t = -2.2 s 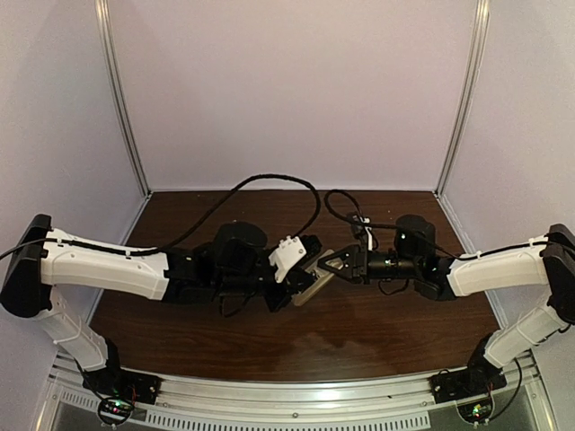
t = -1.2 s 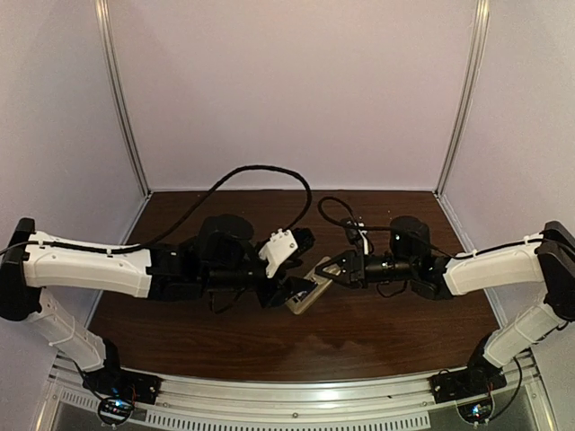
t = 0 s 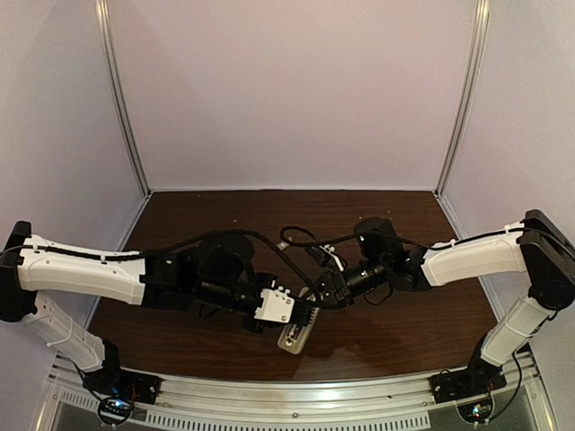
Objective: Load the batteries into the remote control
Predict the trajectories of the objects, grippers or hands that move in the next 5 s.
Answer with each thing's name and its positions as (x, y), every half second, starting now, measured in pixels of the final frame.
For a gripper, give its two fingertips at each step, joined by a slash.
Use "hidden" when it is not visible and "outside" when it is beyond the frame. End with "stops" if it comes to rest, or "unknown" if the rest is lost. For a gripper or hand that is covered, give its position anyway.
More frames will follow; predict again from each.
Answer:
robot's left gripper: (305, 309)/(302, 319) (303, 316)/(301, 324) (303, 320)/(301, 325) (303, 324)/(302, 327) (307, 325)/(307, 328) (314, 323)/(313, 325) (315, 323)/(314, 327) (311, 319)/(308, 329) (310, 317)/(307, 329) (296, 311)/(293, 325) (293, 322)/(290, 331)

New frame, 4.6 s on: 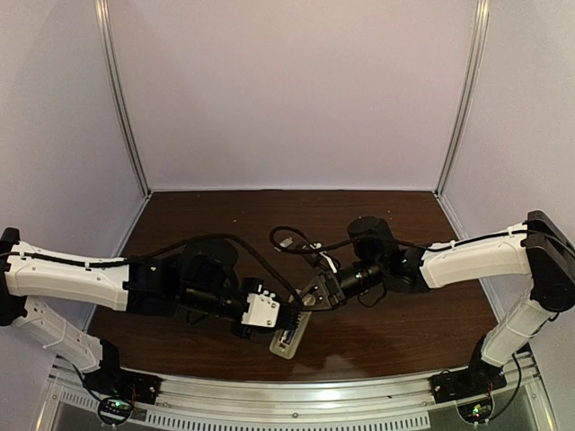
grey remote control: (293, 326) (294, 328) (294, 328) (294, 328) (296, 330) (300, 333) (303, 333) (306, 332) (302, 323) (302, 304) (304, 294)
black and gold battery: (288, 334) (289, 336) (290, 336) (290, 337) (293, 339) (297, 341) (300, 341) (303, 340) (297, 331) (297, 313) (299, 301)
robot's left gripper: (295, 311)/(292, 324) (293, 322)/(290, 331) (295, 322)/(293, 331) (297, 324)/(296, 328) (298, 328)/(297, 331) (301, 332)/(300, 334) (304, 334)/(304, 336) (307, 336)/(307, 338) (305, 322)/(303, 330) (281, 267)/(288, 300) (291, 282)/(302, 305)
robot's right gripper: (291, 309)/(293, 309) (291, 311)/(293, 312) (291, 312)/(293, 312) (292, 312)/(294, 313) (293, 315)/(296, 315) (296, 317)/(298, 318) (299, 317)/(302, 317) (302, 317)/(305, 318) (300, 306)/(303, 307) (302, 290)/(304, 291) (303, 278)/(305, 278)

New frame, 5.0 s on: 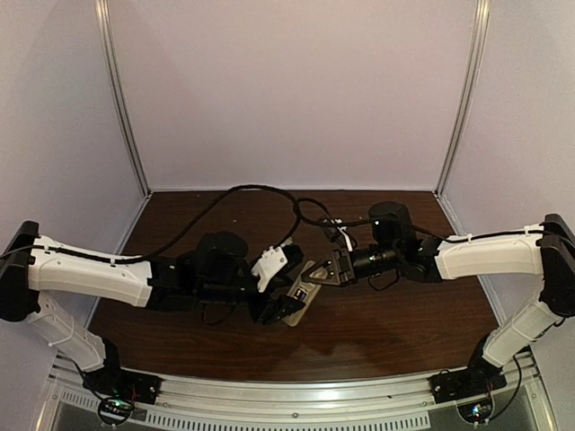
grey remote control: (304, 294) (305, 287) (340, 265) (351, 265) (352, 270) (351, 274) (340, 284) (325, 288) (314, 287) (310, 286) (296, 301)
grey battery cover: (284, 244) hidden (284, 244) (284, 244) (284, 244) (280, 249) (256, 276) (247, 287) hidden (246, 287) hidden
black and gold battery: (299, 301) (300, 293) (334, 271) (344, 271) (346, 276) (344, 280) (334, 289) (318, 293) (307, 291) hidden hidden
robot's left gripper: (291, 283)/(303, 305) (293, 280)/(303, 295) (267, 217)/(288, 231) (273, 233)/(292, 245) (282, 231)/(294, 239) (284, 239)/(290, 243) (257, 271)/(261, 273) (256, 257)/(277, 278) (291, 272)/(311, 301) (307, 280)/(316, 296) (295, 295)/(304, 311)
robot's right gripper: (303, 277)/(305, 278) (304, 272)/(306, 273) (349, 249)/(352, 251) (357, 251)/(360, 254) (356, 256)/(359, 258) (355, 259)/(358, 261) (343, 269)/(346, 271) (329, 277)/(332, 280) (317, 275)/(320, 278) (315, 273)/(317, 276) (330, 256)/(338, 270)

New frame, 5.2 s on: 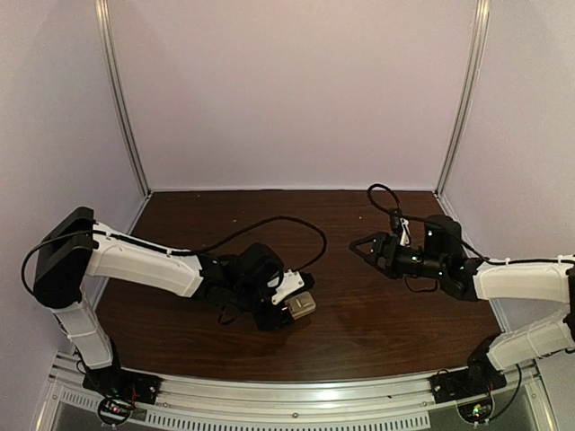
grey battery cover: hidden hidden hidden (246, 287) (246, 287) (246, 287) (250, 288) (264, 277) (277, 254) (287, 243) (289, 241)
robot's left gripper: (284, 305)/(292, 322) (279, 314)/(285, 330) (280, 310)/(287, 332) (262, 274)/(274, 289) (249, 264)/(258, 273) (250, 274)/(257, 280) (255, 280)/(257, 282) (261, 270)/(261, 270) (272, 224)/(273, 224) (284, 231)/(284, 231) (282, 226)/(285, 229)
robot's right gripper: (350, 246)/(364, 258) (382, 238)/(405, 245) (386, 235)/(410, 240) (374, 245)/(398, 248) (369, 249)/(391, 249) (367, 252)/(388, 252) (366, 251)/(386, 251) (363, 253)/(380, 252) (329, 252)/(337, 255) (292, 241)/(297, 245) (290, 246)/(290, 246)

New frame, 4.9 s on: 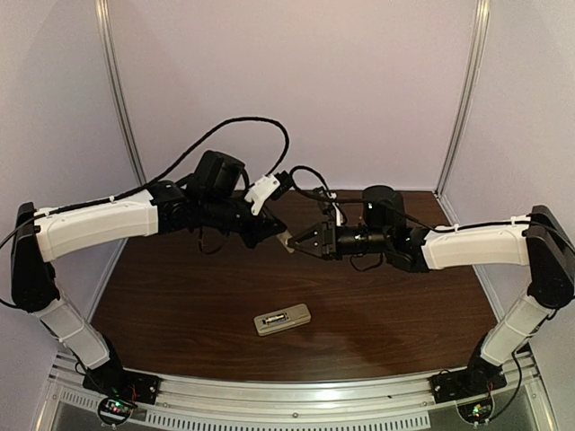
grey battery cover: (287, 241) (296, 242) (295, 266) (298, 296) (297, 308) (294, 312) (293, 313) (293, 314) (284, 297) (268, 294) (261, 306)
robot's left gripper: (284, 228)/(284, 228) (258, 205)/(277, 224) (259, 229)/(263, 242) (265, 276)/(262, 285) (282, 304)/(280, 313) (294, 307)/(293, 316) (295, 314)/(293, 322) (295, 317)/(294, 322) (285, 307)/(286, 313) (255, 294)/(259, 300) (251, 305)/(254, 312)
robot's right gripper: (288, 243)/(290, 245) (300, 247)/(300, 247) (307, 264)/(307, 262) (310, 299)/(310, 298) (309, 307)/(309, 306) (307, 311)/(307, 310) (307, 313)/(307, 312) (308, 315)/(308, 313) (321, 328)/(323, 289) (329, 291)/(359, 248) (335, 257)/(365, 242)

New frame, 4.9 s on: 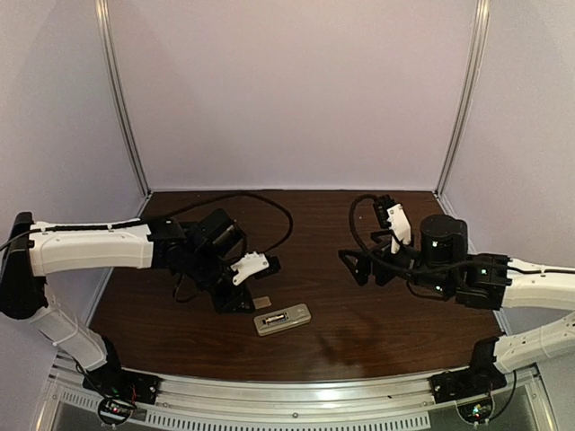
grey battery cover: (260, 304) (267, 318) (275, 315) stops
robot's left gripper: (249, 303)/(253, 310) (258, 317)/(260, 324) (267, 311)/(269, 319) (267, 315)/(270, 322) stops
robot's right gripper: (339, 254)/(370, 237) (328, 259)/(350, 256) (333, 256)/(352, 257) stops

